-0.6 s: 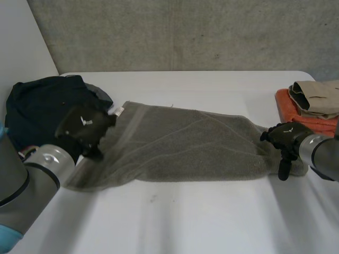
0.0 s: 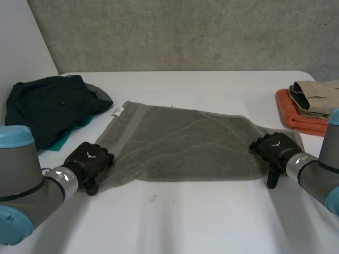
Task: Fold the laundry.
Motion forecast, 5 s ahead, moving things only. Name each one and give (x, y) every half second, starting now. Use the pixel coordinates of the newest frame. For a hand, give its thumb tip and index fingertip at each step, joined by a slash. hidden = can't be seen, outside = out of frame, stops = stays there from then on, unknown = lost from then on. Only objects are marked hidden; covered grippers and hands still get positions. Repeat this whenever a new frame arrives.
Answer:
gray towel: (179, 147) (184, 146) (188, 145) (192, 140) (186, 135) (175, 137) (178, 136) (183, 135) (192, 113) (167, 35) (175, 85)
left robot hand: (92, 192)/(112, 161) (90, 171)/(105, 149) (88, 150)/(98, 137) (86, 136)/(93, 127) (91, 136)/(98, 126) (100, 136)/(106, 124) (99, 130)/(106, 117) (94, 125)/(100, 113) (81, 113)/(87, 103) (66, 11)/(68, 2) (77, 87)/(81, 77)
right robot hand: (271, 186)/(251, 149) (272, 183)/(254, 148) (272, 181)/(257, 148) (279, 154)/(268, 132) (272, 116)/(266, 98) (250, 135)/(241, 105) (256, 154)/(246, 133) (270, 125)/(263, 116) (302, 116)/(292, 106) (296, 11)/(292, 2) (286, 90)/(279, 82)

